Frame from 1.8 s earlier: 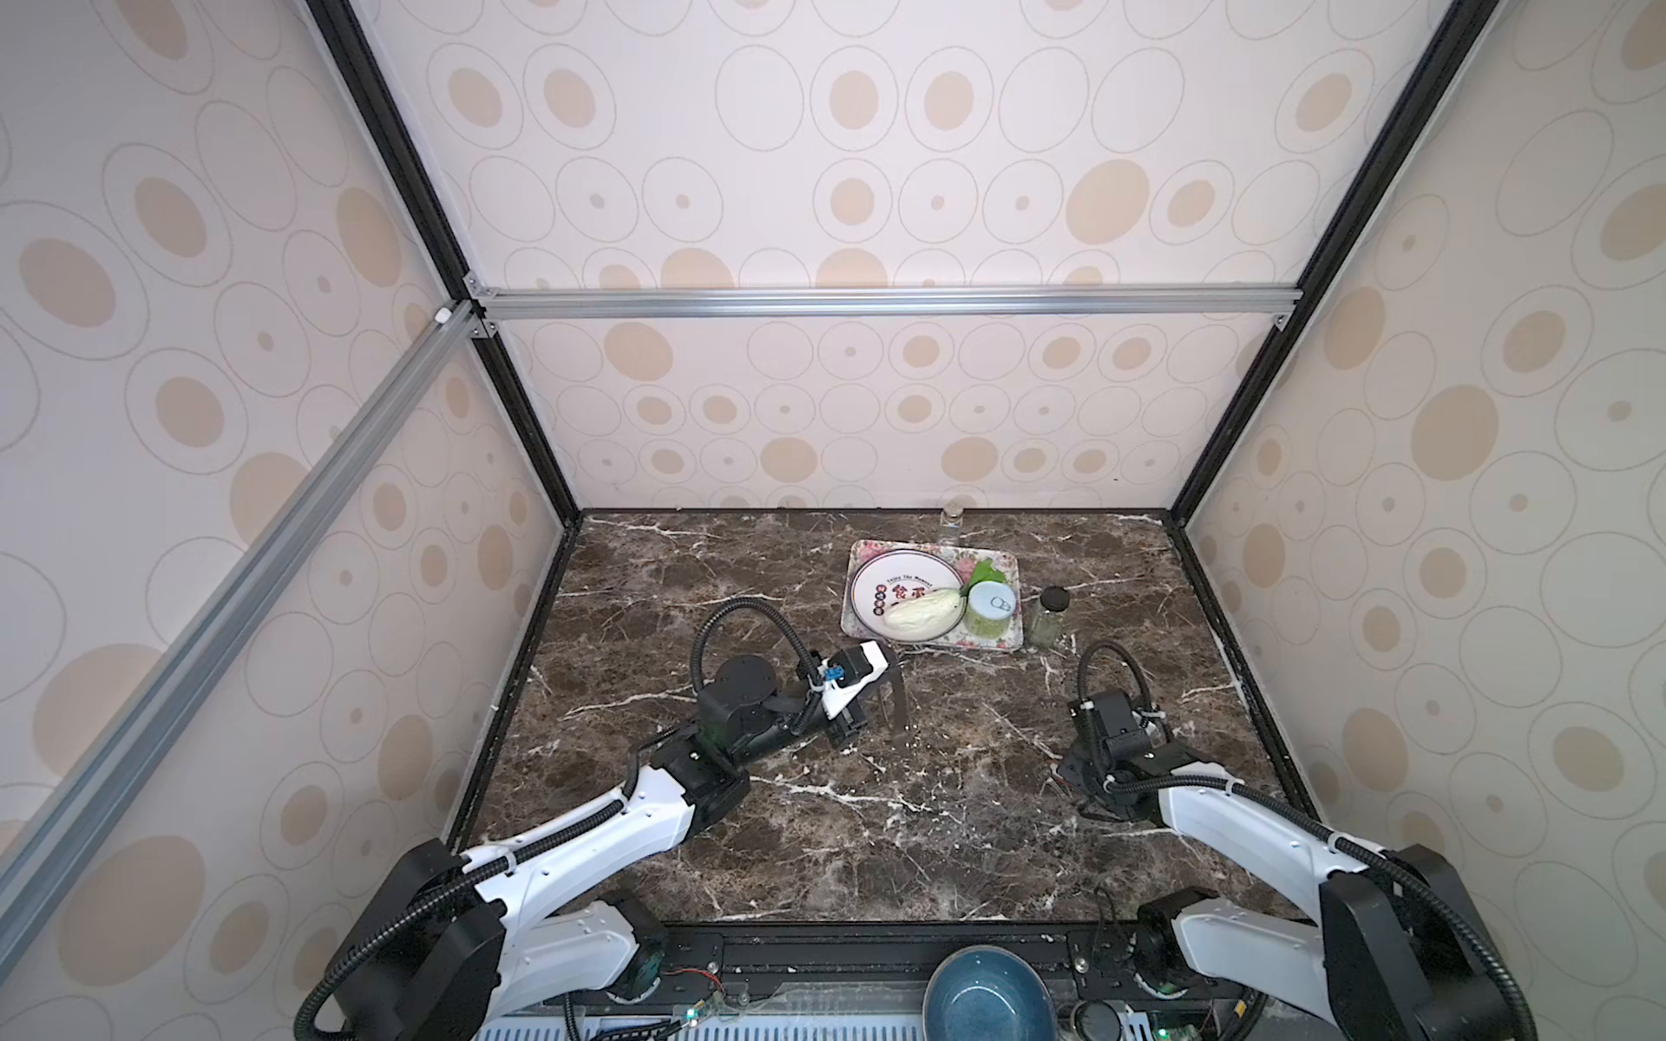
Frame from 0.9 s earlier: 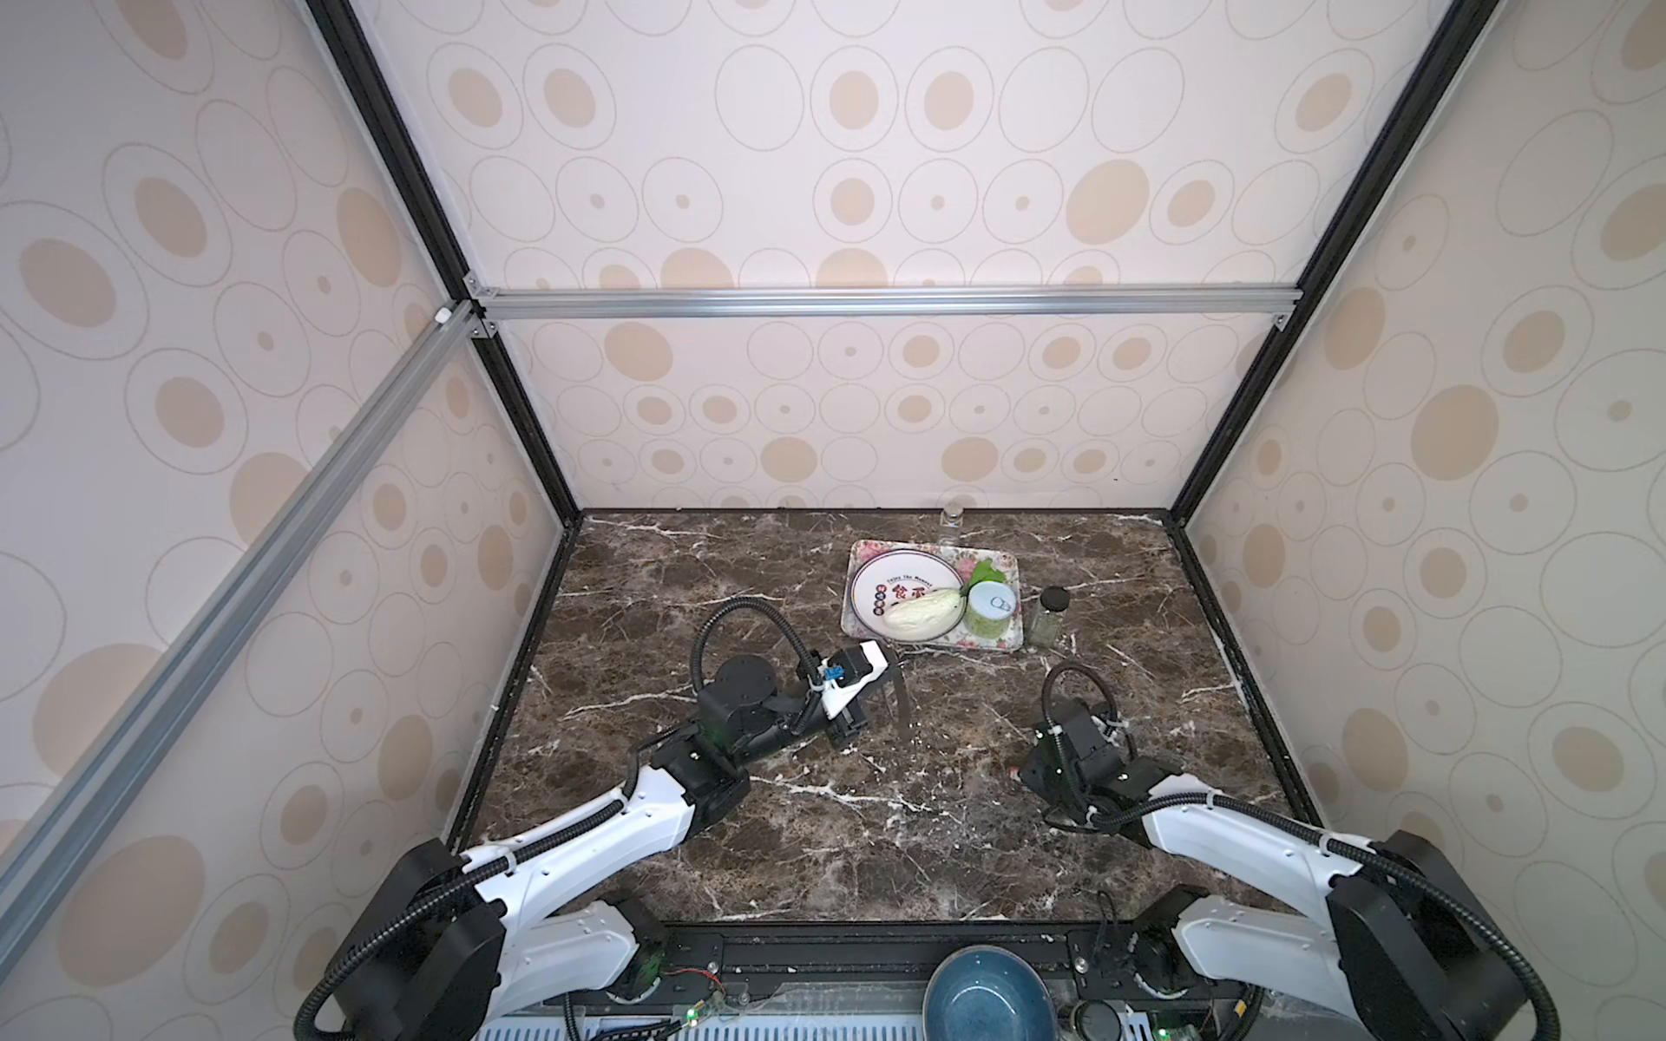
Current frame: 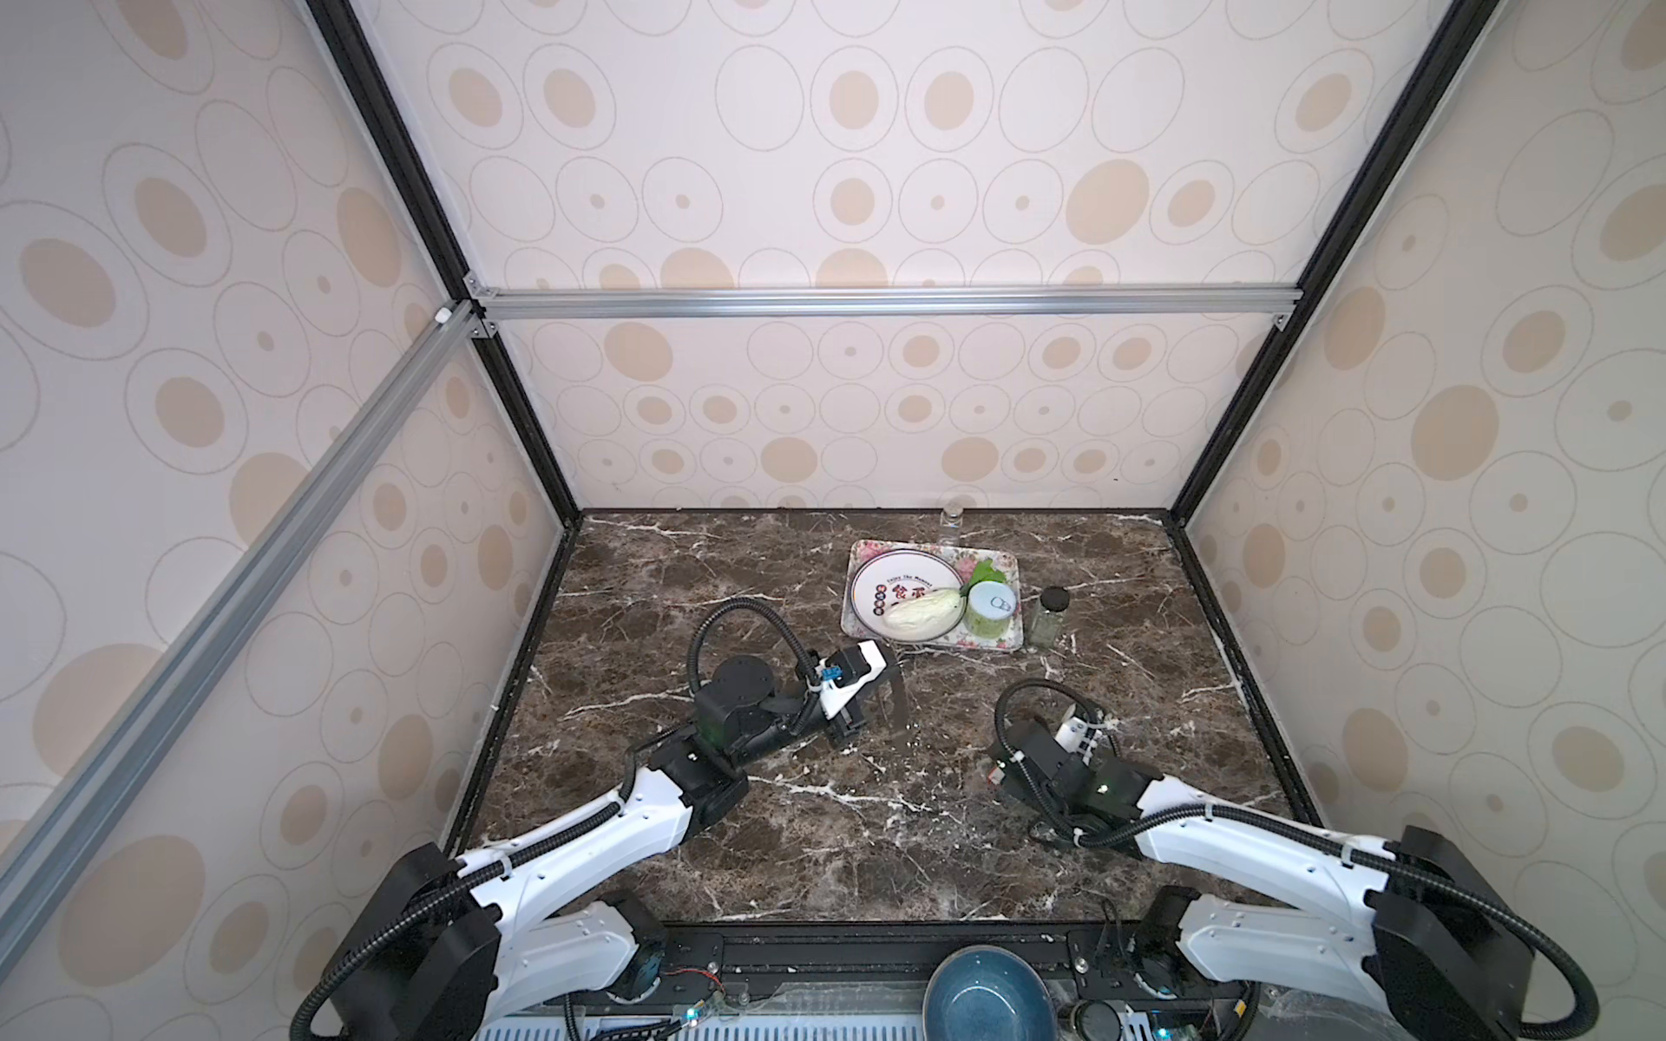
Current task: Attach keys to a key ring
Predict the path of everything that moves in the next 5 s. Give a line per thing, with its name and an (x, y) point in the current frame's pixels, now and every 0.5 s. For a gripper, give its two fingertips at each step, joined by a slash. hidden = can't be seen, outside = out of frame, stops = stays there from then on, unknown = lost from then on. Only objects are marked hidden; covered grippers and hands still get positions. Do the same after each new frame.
robot's right gripper: (1026, 766)/(1036, 772) (1025, 796)/(1025, 796) (1002, 766)/(1002, 766) (975, 736)/(975, 736) (958, 735)/(958, 735) (978, 775)/(978, 775) (1003, 786)/(1009, 787) (1009, 784)/(1027, 787) (994, 765)/(1011, 768) stops

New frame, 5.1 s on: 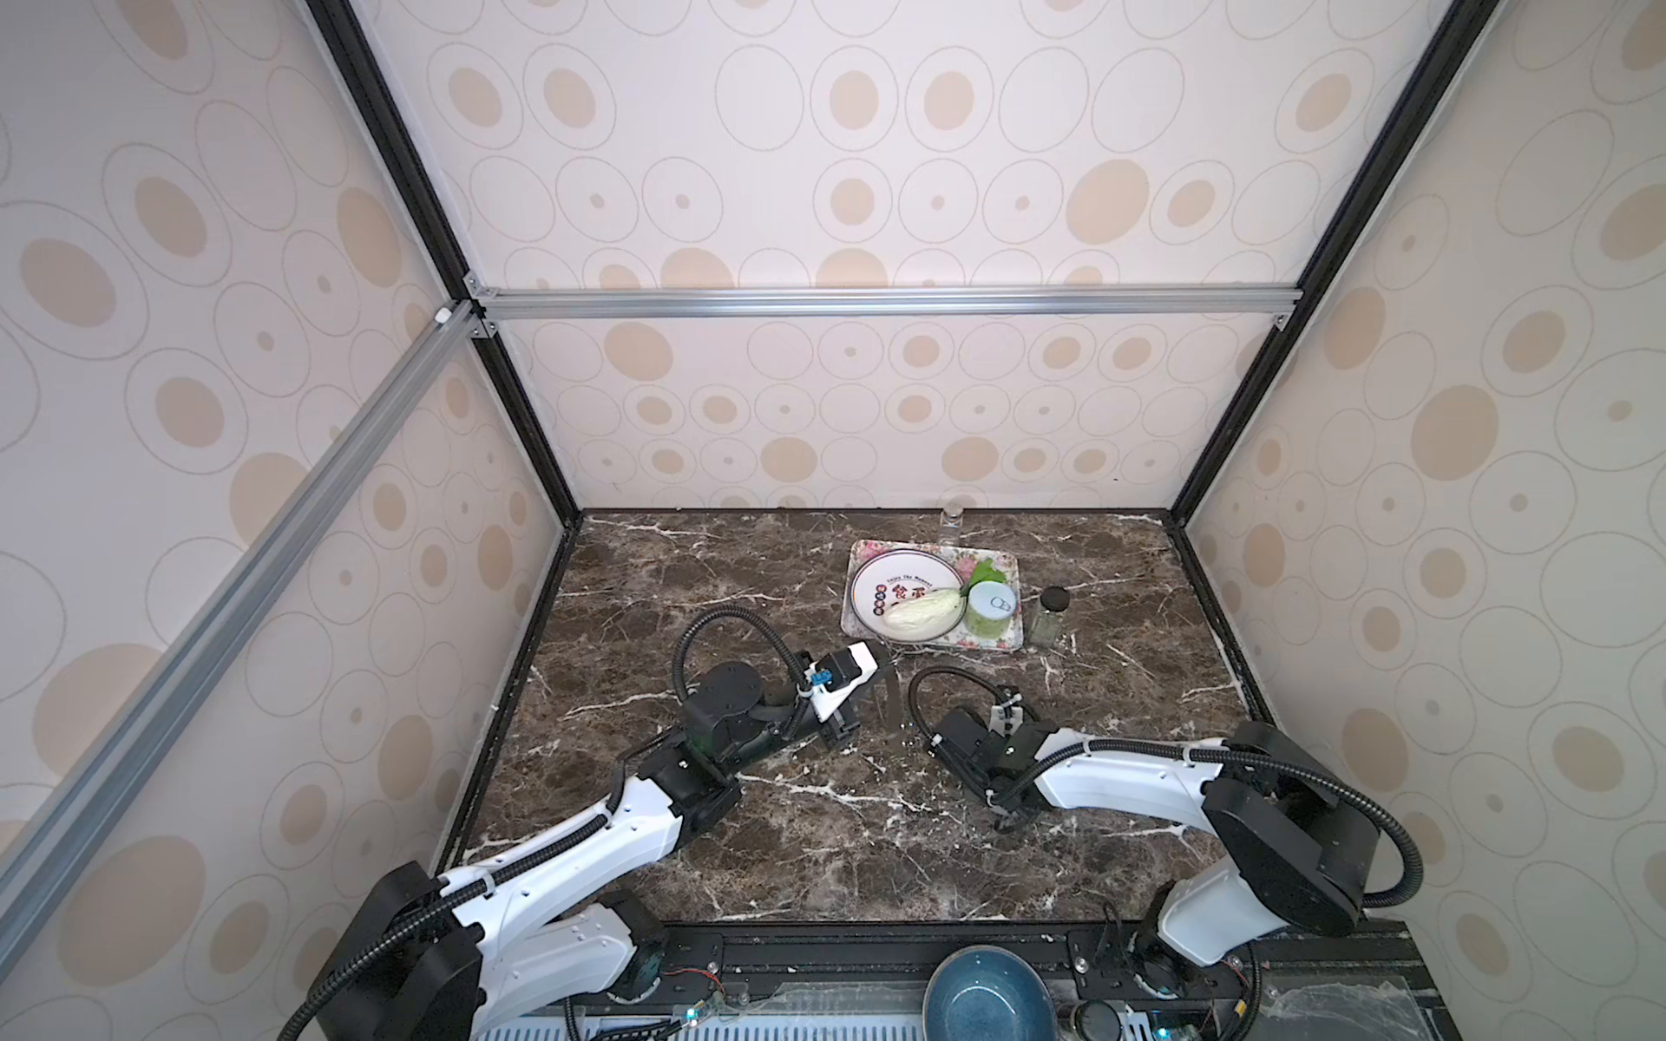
metal key ring with flat plate: (890, 687) (890, 687) (891, 687) (892, 687) (893, 687) (896, 689) (905, 697) (917, 714) (931, 731) stops
robot's left gripper: (893, 667)/(893, 667) (893, 667)/(893, 667) (893, 667)/(893, 668) (894, 666)/(894, 666) (895, 668)/(896, 669) (898, 672)/(898, 672) (907, 689)/(907, 689) (916, 707)/(916, 708) (931, 723)/(931, 723) (935, 731)/(935, 731) (934, 701)/(934, 701)
robot's right gripper: (1000, 770)/(1008, 771) (1005, 771)/(1005, 771) (1011, 757)/(1011, 757) (995, 740)/(995, 740) (959, 752)/(959, 752) (949, 755)/(949, 755) (972, 736)/(972, 736) (956, 750)/(956, 750) (948, 751)/(948, 751) (954, 740)/(954, 740) (956, 721)/(956, 721)

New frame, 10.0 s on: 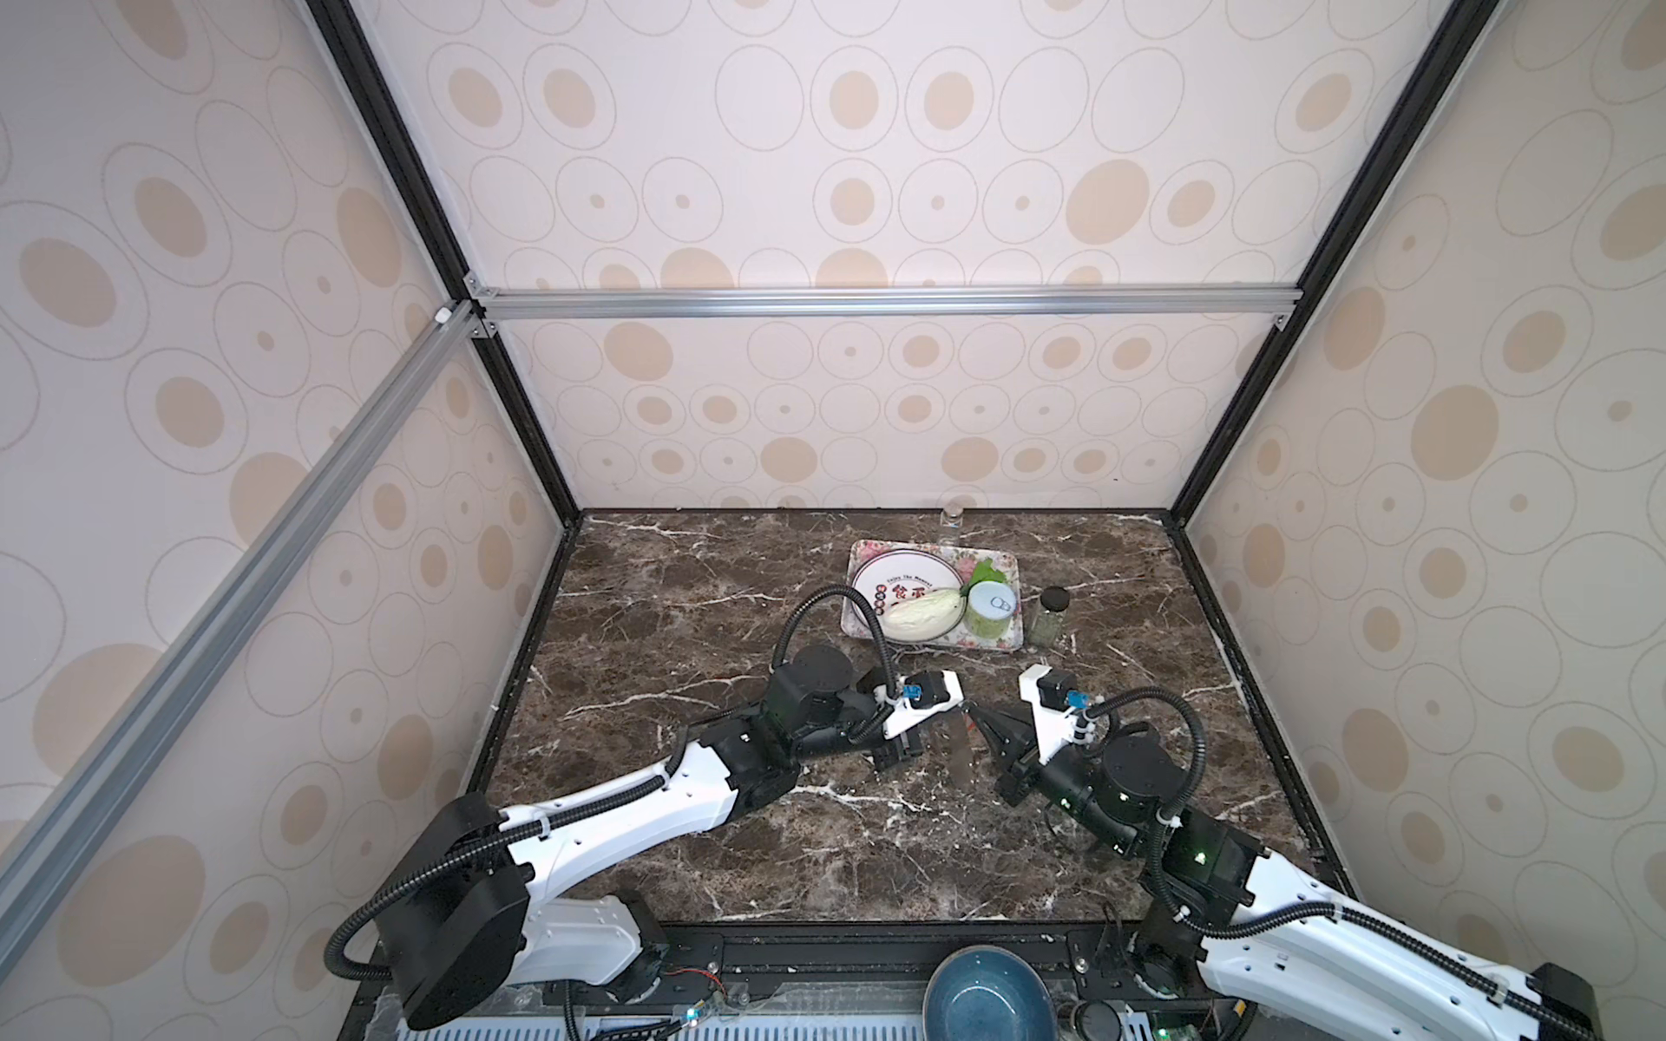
robot's right gripper: (973, 706)/(973, 706) (976, 710)/(989, 700) (1001, 699)/(1014, 693) (973, 720)/(987, 710) (961, 729)/(973, 717) stops

